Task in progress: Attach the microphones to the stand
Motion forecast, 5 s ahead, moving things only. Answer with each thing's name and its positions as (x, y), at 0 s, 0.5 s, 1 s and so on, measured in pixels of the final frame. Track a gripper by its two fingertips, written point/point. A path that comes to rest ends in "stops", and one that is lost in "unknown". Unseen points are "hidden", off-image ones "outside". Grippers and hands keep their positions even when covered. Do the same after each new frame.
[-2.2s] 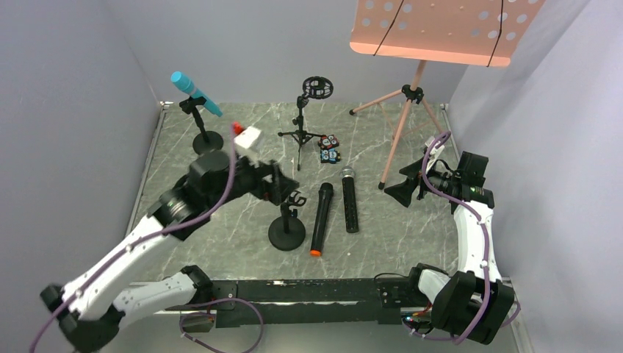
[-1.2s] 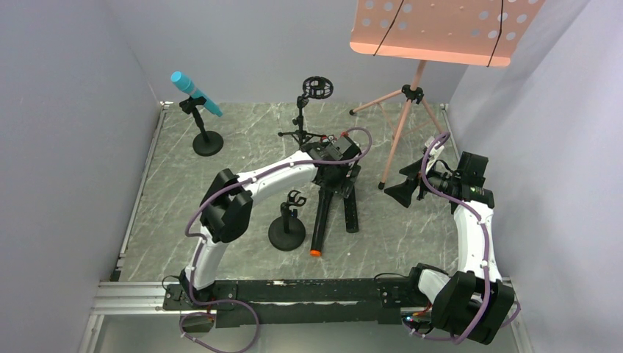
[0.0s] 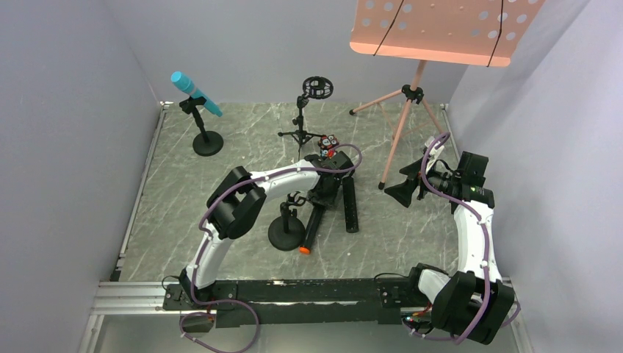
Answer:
black microphone with orange end: (316, 216) (322, 206) (345, 176) (366, 165) (375, 162) (375, 164) (375, 166) (373, 168) (369, 170) (366, 173) (365, 174)
robot's left gripper: (315, 205)/(326, 208) (323, 189)/(334, 192) (350, 151)/(361, 155) (373, 146)/(382, 152) (377, 143)/(385, 149) (380, 150)/(387, 156) (375, 149)/(384, 156) (339, 159)/(351, 180) (290, 182)/(309, 203) (275, 200)/(293, 216) (284, 202)/(290, 211)
robot's right gripper: (385, 189)/(400, 170) (385, 189)/(400, 171) (374, 194)/(382, 175) (366, 198)/(366, 181) (365, 196)/(365, 181) (365, 194)/(365, 184) (364, 192)/(364, 185) (365, 194)/(365, 186) (361, 196)/(362, 188) stops

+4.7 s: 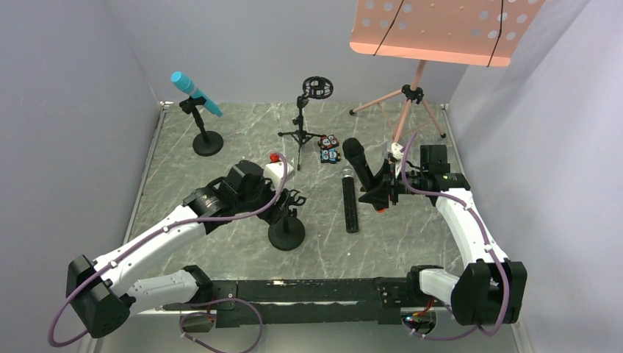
black microphone with orange end: (365, 174) (365, 174) (365, 175) (365, 175) (360, 178) (331, 173) (317, 171) stops
black round-base microphone stand: (287, 223) (287, 222) (302, 219) (308, 214) stops
robot's left gripper: (275, 200)/(287, 212) (290, 204)/(291, 206) (304, 205)/(304, 210) (314, 197)/(314, 203) (298, 169)/(306, 199) (306, 167)/(315, 190) (319, 154)/(329, 173) (325, 155)/(331, 169) (325, 157)/(331, 170) (322, 160)/(332, 180) (328, 165)/(332, 172)
robot's right gripper: (359, 198)/(360, 189) (359, 198)/(360, 189) (359, 199)/(360, 190) (359, 200)/(361, 191) (358, 201)/(360, 192) (337, 188)/(337, 177) (323, 199)/(322, 188) stops

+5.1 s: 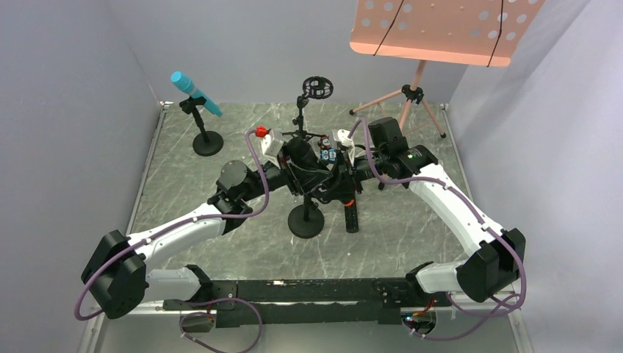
black microphone with orange end: (319, 170) (306, 166) (275, 170) (270, 176) (274, 174) (277, 170) (282, 165) (286, 165) (292, 166) (299, 165) (303, 164)
robot's left gripper: (328, 163)/(332, 172) (310, 157)/(314, 166) (283, 165)/(289, 176) (279, 169)/(285, 179) (283, 167)/(288, 177) (287, 163)/(292, 173) (292, 158)/(297, 168) (293, 158)/(298, 168) (301, 160)/(305, 171) (309, 160)/(314, 170) (313, 157)/(318, 167)
robot's right gripper: (322, 198)/(321, 188) (339, 195)/(338, 168) (345, 203)/(342, 187) (331, 202)/(331, 202) (329, 198)/(329, 198) (329, 196)/(328, 195) (329, 194)/(329, 194) (331, 192)/(331, 192) (325, 197)/(324, 195) stops

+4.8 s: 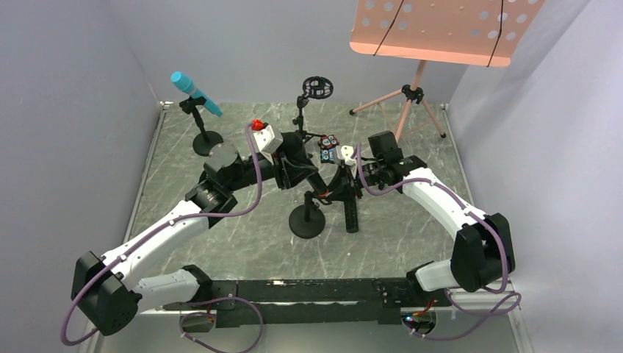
black microphone with orange end: (303, 164) (305, 166) (307, 170) (311, 174) (315, 179) (318, 183) (316, 186) (322, 192) (321, 194) stops
robot's left gripper: (312, 157)/(317, 167) (313, 160)/(318, 169) (313, 163)/(318, 172) (317, 169)/(321, 178) (321, 175)/(325, 184) (324, 181)/(327, 190) (317, 174)/(327, 192) (305, 177)/(317, 199) (301, 190)/(311, 213) (291, 200)/(299, 225) (312, 197)/(313, 216)
robot's right gripper: (325, 200)/(324, 192) (325, 201)/(324, 192) (327, 203)/(326, 191) (338, 210)/(336, 194) (346, 207)/(344, 191) (346, 206)/(345, 190) (347, 206)/(346, 190) (347, 207)/(346, 191) (348, 207)/(347, 191) stops

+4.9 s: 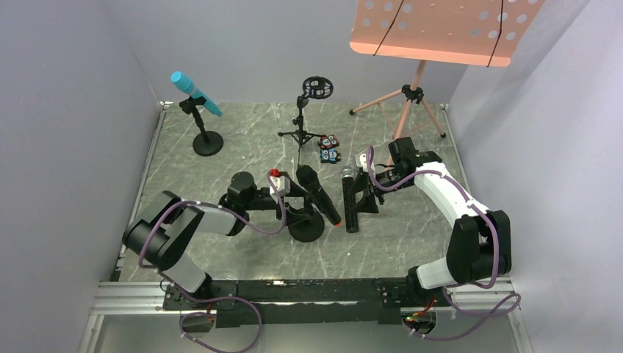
black microphone with orange end: (318, 195) (308, 183) (297, 171) (263, 128) (251, 88) (248, 93) stops
black round-base microphone stand: (308, 218) (297, 209) (287, 200) (260, 163) (251, 126) (253, 132) stops
robot's left gripper: (311, 196)/(312, 216) (316, 209)/(315, 215) (302, 204)/(303, 209) (262, 151)/(266, 154) (251, 112)/(256, 114) (246, 117)/(258, 120) (236, 121)/(258, 129) (228, 137)/(252, 141) (266, 132)/(287, 141) (286, 120)/(303, 129) (295, 106)/(306, 112)

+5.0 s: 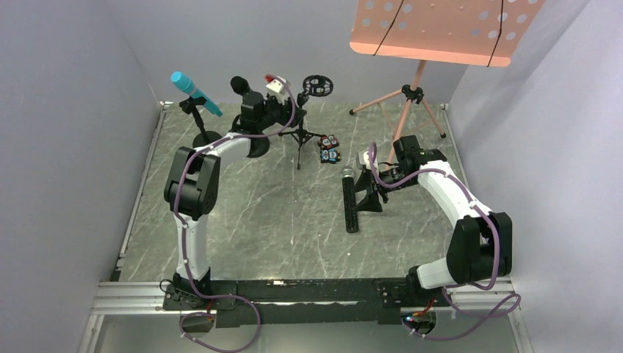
black tripod stand with shock mount: (306, 116) (305, 115) (297, 125) (296, 163) (302, 198) (297, 193) stops
robot's left gripper: (296, 106)/(306, 112) (304, 108)/(305, 108) (296, 120)/(297, 120) (296, 166)/(296, 166) (299, 195)/(300, 196) (288, 187)/(297, 195) (265, 190)/(287, 205) (257, 200)/(279, 209) (260, 201)/(283, 209) stops
robot's right gripper: (354, 209)/(352, 192) (354, 208)/(352, 191) (354, 209)/(352, 191) (354, 209)/(352, 191) (356, 206)/(355, 188) (350, 194)/(354, 180) (346, 188)/(356, 178) (342, 199)/(364, 192) (344, 200)/(361, 194) (345, 201)/(361, 194) (352, 200)/(361, 197)

